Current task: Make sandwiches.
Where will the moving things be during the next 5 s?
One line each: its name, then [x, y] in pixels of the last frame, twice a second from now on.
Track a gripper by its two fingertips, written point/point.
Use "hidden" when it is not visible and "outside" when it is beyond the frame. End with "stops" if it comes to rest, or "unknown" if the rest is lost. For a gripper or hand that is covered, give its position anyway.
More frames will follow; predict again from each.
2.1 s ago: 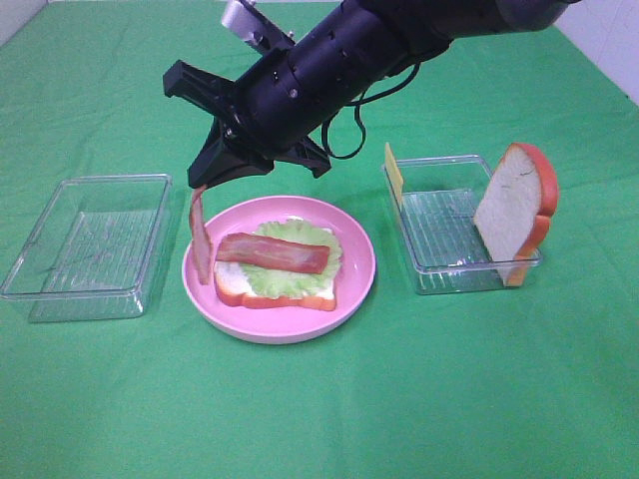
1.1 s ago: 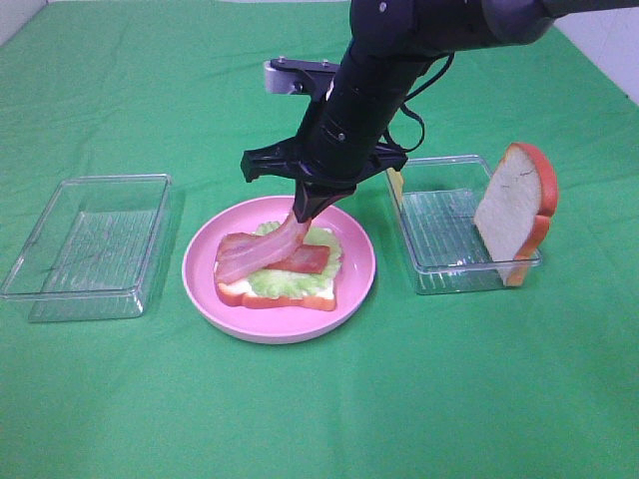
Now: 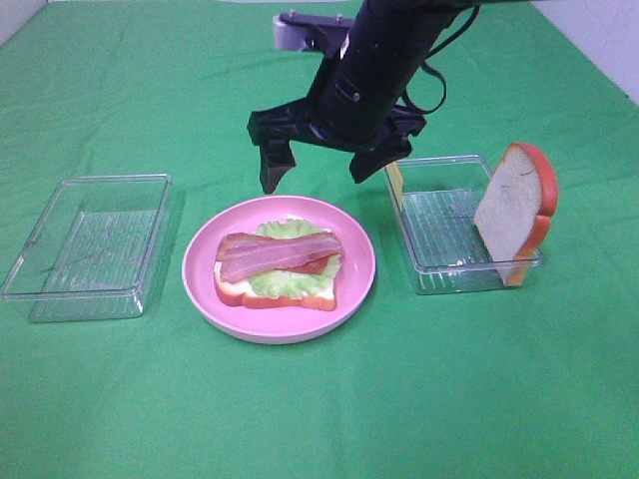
yellow cheese slice: [394, 178] [394, 178] [394, 178] [394, 178] [394, 178] [394, 178] [395, 178] [397, 176] [399, 155] [384, 119] [327, 148]
black robot gripper: [269, 194]/[356, 183] [318, 150]/[404, 147] [359, 120]/[443, 124] [351, 168]/[429, 172] [352, 186]/[421, 189] [372, 188]/[404, 189] [378, 189]/[404, 188] [387, 187]/[402, 183] [395, 158]/[407, 151] [382, 119]/[395, 112] [323, 153]/[336, 152]

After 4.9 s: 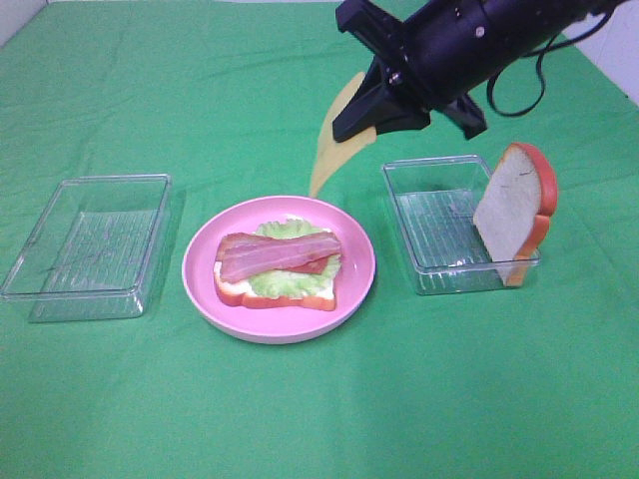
yellow cheese slice: [339, 134] [291, 188] [251, 238] [264, 255] [272, 264] stops
black robot gripper: [335, 139]/[349, 138] [287, 192]/[300, 191] [244, 238]/[262, 238] [243, 241]/[301, 248] [281, 212]/[349, 225] [418, 125]/[511, 127] [542, 132]/[637, 134] [510, 162]/[599, 164] [486, 193]/[569, 199] [503, 200]/[553, 196] [515, 201]/[546, 191]

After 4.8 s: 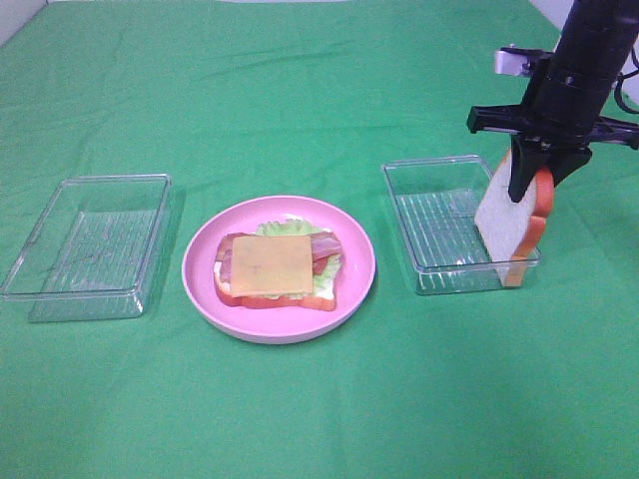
white bread slice: [514, 213] [515, 203] [525, 81] [400, 142] [274, 203] [256, 228] [263, 234] [269, 239] [276, 244] stops
black robot gripper: [515, 202]/[546, 192] [516, 191]/[547, 182] [532, 67]/[567, 55] [408, 128]/[441, 124] [284, 188]/[315, 193] [265, 213]/[296, 219] [257, 208]/[310, 232] [310, 168]/[377, 186] [373, 123]/[450, 131] [545, 122]/[605, 127] outside

